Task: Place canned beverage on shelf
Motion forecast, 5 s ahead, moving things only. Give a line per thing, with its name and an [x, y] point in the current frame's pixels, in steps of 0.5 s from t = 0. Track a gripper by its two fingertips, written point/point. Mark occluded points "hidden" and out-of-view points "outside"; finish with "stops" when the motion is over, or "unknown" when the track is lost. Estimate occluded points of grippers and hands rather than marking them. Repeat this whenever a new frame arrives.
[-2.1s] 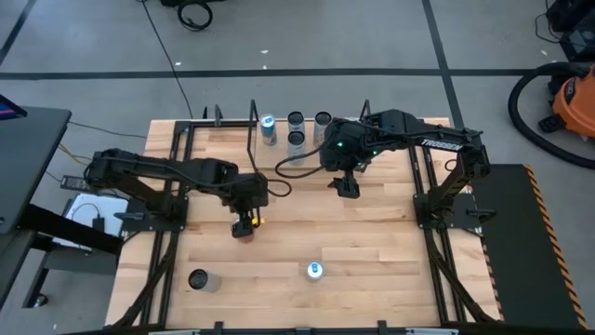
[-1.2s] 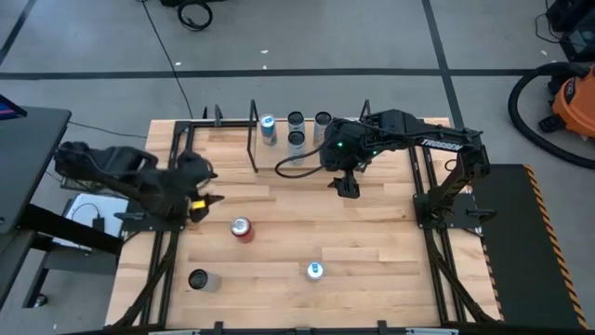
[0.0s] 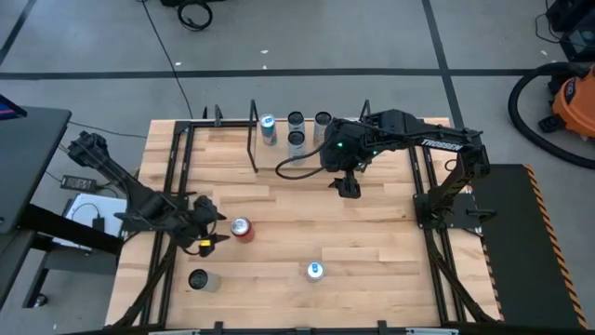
red soda can: [243, 230] [244, 229] [248, 225] [253, 223] [268, 222] [284, 219] [295, 218] [305, 216] stops
robot's left gripper: [227, 220]/[230, 237] [232, 220]/[235, 236] [238, 215]/[241, 231] [247, 216]/[250, 232] [263, 216]/[264, 231] [278, 212]/[279, 228] [291, 209]/[293, 225] [303, 203]/[304, 220] [305, 203]/[306, 221] [296, 196]/[296, 214] [277, 171]/[279, 190]
robot's right gripper: [329, 189]/[328, 167] [329, 189]/[328, 167] [329, 189]/[328, 167] [329, 189]/[328, 167] [329, 189]/[328, 167] [329, 189]/[327, 167] [329, 189]/[327, 167] [329, 192]/[327, 170] [329, 193]/[326, 168] [332, 208]/[330, 184] [320, 222]/[316, 198]

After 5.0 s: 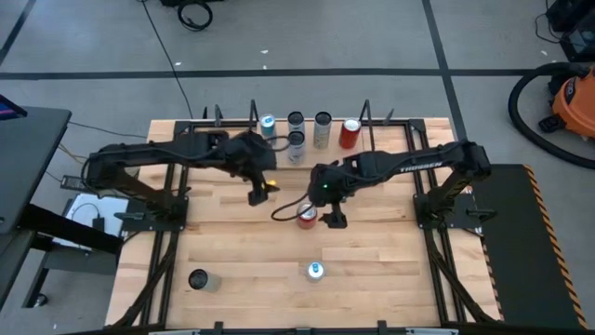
red soda can: [307, 216] [307, 216] [307, 216] [307, 216] [310, 211] [317, 199] [331, 181] [344, 163] [350, 155] stops
robot's left gripper: [277, 171]/[279, 190] [263, 165]/[267, 183] [267, 165]/[271, 183] stops
robot's right gripper: [320, 222]/[316, 198] [310, 225]/[306, 201] [307, 225]/[304, 200] [307, 226]/[304, 201] [306, 222]/[304, 204] [316, 207]/[313, 188] [347, 160]/[350, 140] [348, 159]/[350, 142] [350, 157]/[353, 141] stops

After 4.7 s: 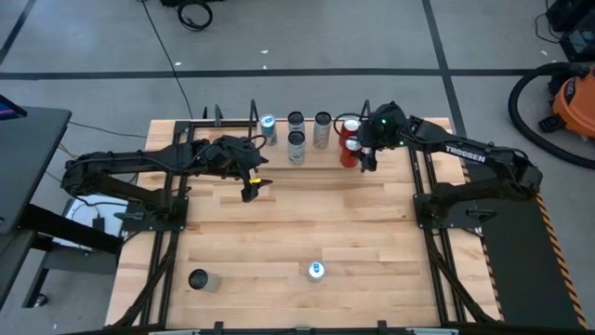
robot's left gripper: [269, 162]/[273, 180] [269, 162]/[273, 180] [269, 162]/[273, 180] [269, 162]/[273, 180] [268, 163]/[272, 181] [269, 164]/[273, 182] [252, 178]/[257, 196] [235, 196]/[245, 209] [219, 218]/[232, 230] [206, 242]/[221, 254] [213, 265]/[223, 278]
robot's right gripper: [349, 155]/[353, 135] [349, 153]/[353, 134] [352, 157]/[354, 137] [354, 205]/[342, 184] [345, 226]/[332, 202] [342, 233]/[331, 209] [344, 236]/[332, 212] [344, 236]/[332, 212] [343, 235]/[331, 211] [343, 236]/[332, 212] [350, 250]/[336, 226]

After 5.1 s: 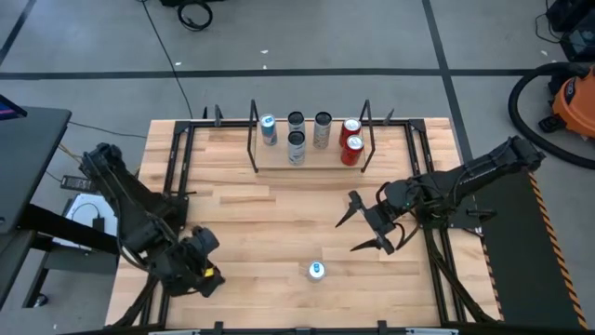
robot's left gripper: [214, 267]/[225, 281] [207, 275]/[219, 290] [198, 273]/[210, 287] [194, 270]/[208, 284] [196, 272]/[210, 286] [196, 270]/[210, 285] [202, 267]/[211, 280] [228, 237]/[234, 251] [249, 209]/[251, 224] stops

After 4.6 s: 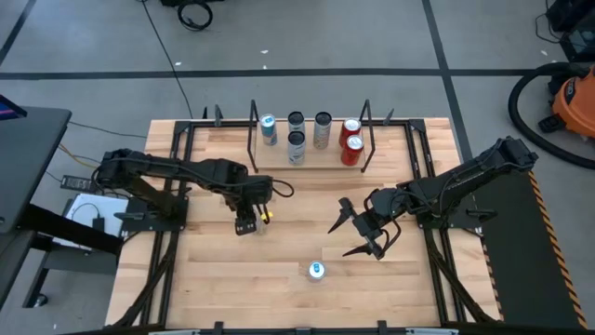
robot's left gripper: [249, 207]/[251, 221] [249, 206]/[252, 223] [249, 203]/[253, 221] [245, 173]/[249, 193] [230, 161]/[234, 182] [222, 159]/[230, 179] stops
robot's right gripper: [343, 256]/[329, 234] [343, 256]/[329, 234] [337, 251]/[323, 227] [318, 219]/[310, 192] [280, 209]/[272, 184] [271, 219]/[257, 198] [270, 220]/[256, 199] [258, 223]/[245, 202] stops

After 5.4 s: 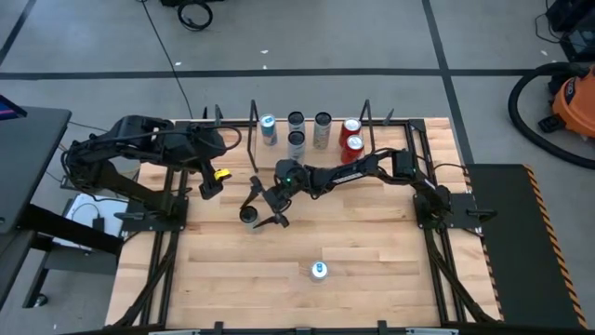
silver can with black top: [251, 220] [254, 199] [258, 179] [289, 134] [315, 123] [323, 136] [322, 147] stops
robot's right gripper: [254, 227]/[241, 208] [251, 222]/[242, 207] [255, 183]/[250, 165] [280, 136]/[284, 115] [313, 116]/[322, 95] [318, 138]/[328, 122] [320, 149]/[330, 135] [312, 150]/[322, 137] [320, 147]/[330, 134] stops

